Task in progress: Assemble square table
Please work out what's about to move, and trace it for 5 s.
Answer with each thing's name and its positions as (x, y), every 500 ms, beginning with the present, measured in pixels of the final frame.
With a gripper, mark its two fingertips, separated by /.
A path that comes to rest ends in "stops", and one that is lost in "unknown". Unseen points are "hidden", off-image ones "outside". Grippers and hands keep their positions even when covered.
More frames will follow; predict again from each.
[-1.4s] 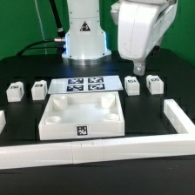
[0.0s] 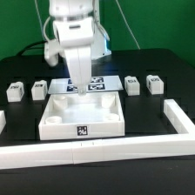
white square tabletop: (83, 115) (83, 115) (85, 117) (87, 118) (104, 120) (132, 123) (138, 123) stops
gripper: (81, 97)/(79, 85) (83, 108)/(81, 95) (82, 102)/(81, 100) (81, 102)/(81, 101) (100, 102)/(100, 101) (125, 107)/(125, 105) (125, 107)/(124, 105) (126, 113)/(122, 100) (126, 114)/(121, 100) (134, 98)/(136, 86) (147, 87)/(161, 77)

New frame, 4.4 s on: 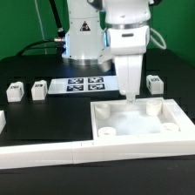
white table leg: (155, 84) (155, 84) (155, 84) (155, 84) (155, 84) (155, 84) (155, 84) (157, 84) (157, 84) (156, 75) (151, 54)
gripper: (131, 103)/(131, 90) (148, 87)/(161, 77) (152, 83)/(173, 76) (155, 82)/(178, 76) (149, 80)/(172, 75) (148, 81)/(172, 79) (147, 82)/(171, 82) (153, 83)/(166, 82) (154, 83)/(165, 82) (152, 65)/(163, 64) (147, 55)/(159, 54)

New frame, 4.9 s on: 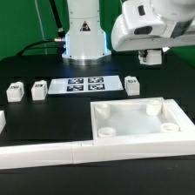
white table leg: (151, 57) (149, 44) (154, 48) (174, 64) (173, 71) (173, 95) (174, 104) (173, 105) (172, 108) (172, 110) (172, 110)
gripper: (146, 55)/(158, 54) (142, 40)/(156, 37) (146, 43)/(160, 41) (163, 55)/(179, 52) (160, 67)/(176, 64) (162, 92)/(178, 89) (164, 94)/(180, 91) (163, 94)/(178, 91) (162, 101)/(177, 97) (162, 101)/(177, 98) (153, 103)/(186, 96)

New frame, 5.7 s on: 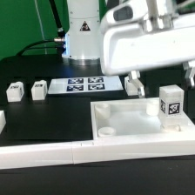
gripper: (149, 93)/(185, 86) (154, 96)/(189, 88) (147, 102)/(183, 94) (155, 102)/(180, 98) (161, 100)/(179, 100) (164, 99)/(176, 104) (160, 97)/(179, 106) (154, 98)/(191, 102) (158, 101)/(193, 98) (166, 100)/(184, 100) (167, 99)/(180, 104)

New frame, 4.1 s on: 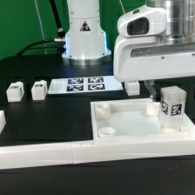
gripper: (161, 101)/(191, 98) (165, 100)/(183, 100) (166, 100)/(178, 104) (159, 99)/(187, 105) (153, 102)/(192, 101) (153, 106)/(185, 101) (160, 104)/(178, 104) (163, 102)/(173, 107) (161, 100)/(182, 108) (153, 103)/(192, 105) (158, 106)/(185, 105)

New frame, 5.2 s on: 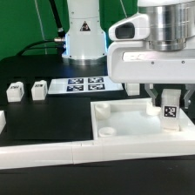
gripper: (162, 106)/(180, 106) (161, 105)/(174, 109) (163, 103)/(168, 109) (156, 101)/(187, 109) (153, 106)/(192, 104) (162, 106)/(180, 107) (163, 105)/(175, 109) (169, 104)/(171, 110) (172, 101)/(171, 115) (169, 101)/(186, 114) (155, 105)/(190, 109)

